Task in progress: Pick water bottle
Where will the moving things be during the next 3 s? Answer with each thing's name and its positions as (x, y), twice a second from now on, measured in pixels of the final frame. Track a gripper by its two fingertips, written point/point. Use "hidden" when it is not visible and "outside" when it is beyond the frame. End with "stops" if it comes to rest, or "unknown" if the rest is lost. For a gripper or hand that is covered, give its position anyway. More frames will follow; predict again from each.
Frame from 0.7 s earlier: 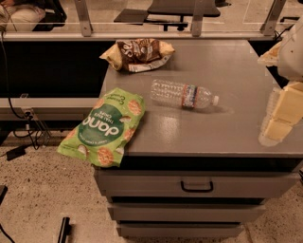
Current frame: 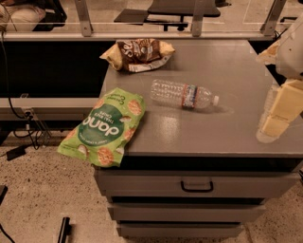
robot gripper: (264, 139)/(258, 59) (242, 125)/(237, 59) (220, 112)/(217, 59) (206, 114)/(205, 69) (200, 117)/(201, 77) (196, 116)/(197, 84) (192, 110)/(195, 90)

